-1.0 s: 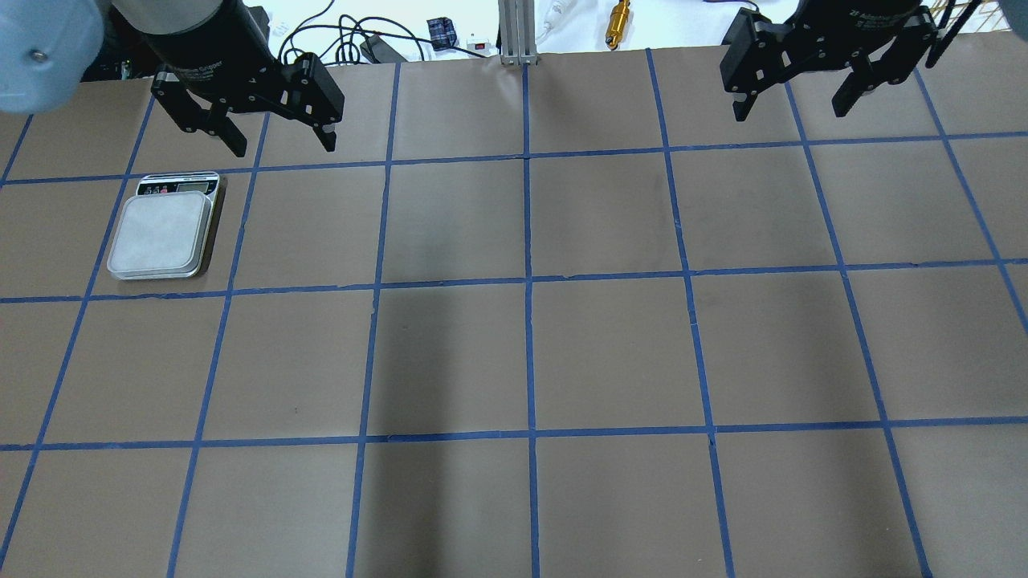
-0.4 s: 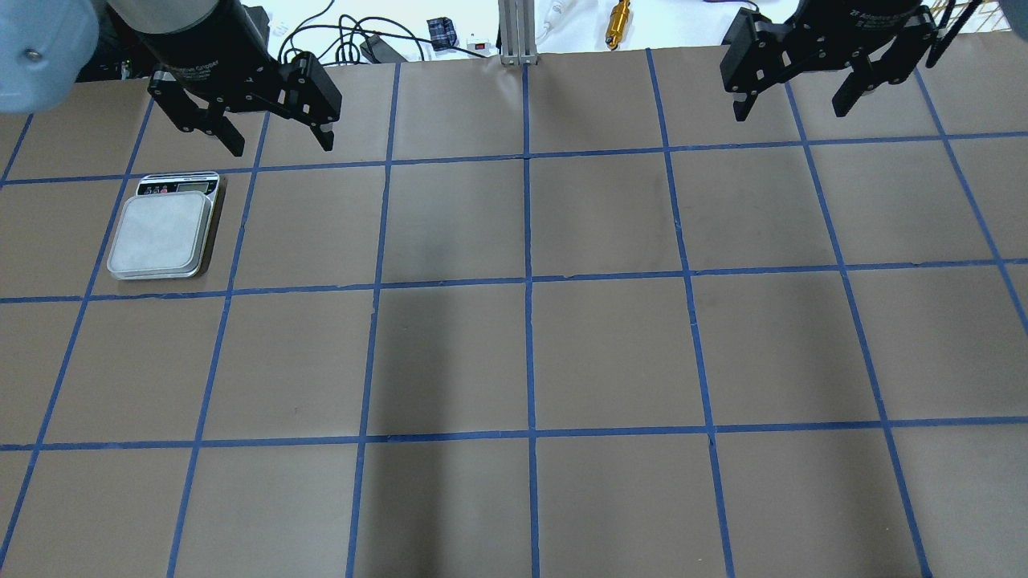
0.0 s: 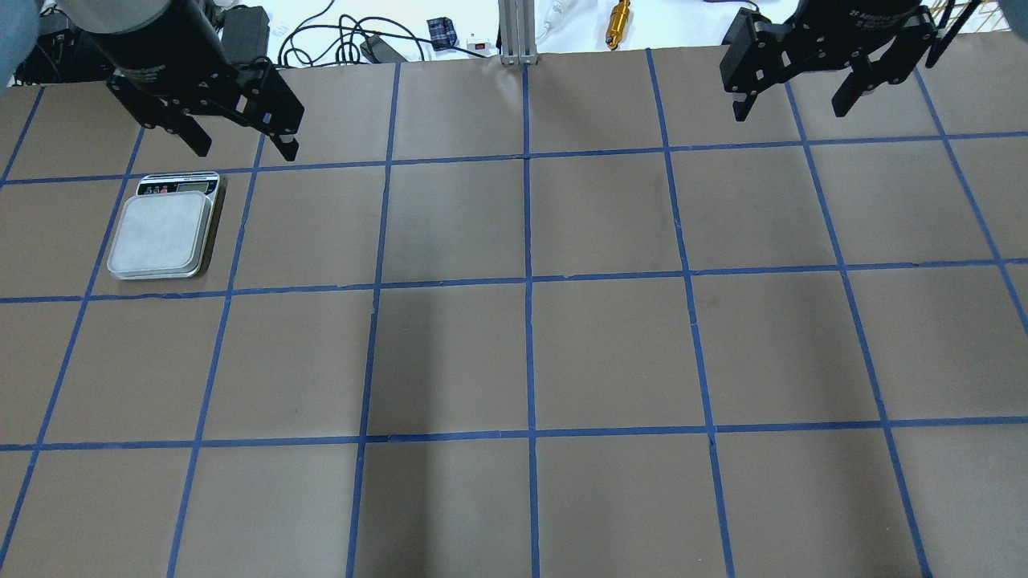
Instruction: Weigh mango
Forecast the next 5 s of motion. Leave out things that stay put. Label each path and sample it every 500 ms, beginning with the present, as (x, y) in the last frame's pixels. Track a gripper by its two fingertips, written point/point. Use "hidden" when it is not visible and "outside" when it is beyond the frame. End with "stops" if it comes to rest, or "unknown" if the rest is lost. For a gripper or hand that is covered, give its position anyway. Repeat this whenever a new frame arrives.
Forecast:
left gripper: (204, 154)/(292, 159) (97, 154)/(176, 173) outside outside outside outside outside outside outside outside outside

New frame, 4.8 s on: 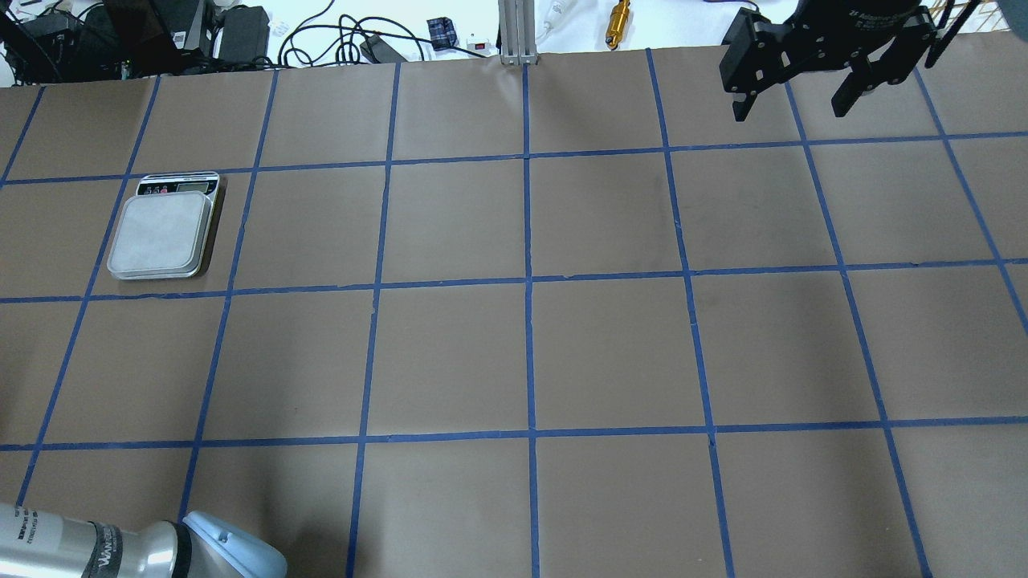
red and yellow mango: hidden hidden hidden (84, 210) (116, 208) (147, 206) stops
left gripper: outside outside outside (80, 238)/(77, 188) (115, 235)/(111, 185) (148, 233)/(144, 184) (154, 236)/(150, 183) (142, 229)/(149, 183) (95, 205)/(91, 155) (43, 204)/(23, 146) (108, 196)/(115, 181)

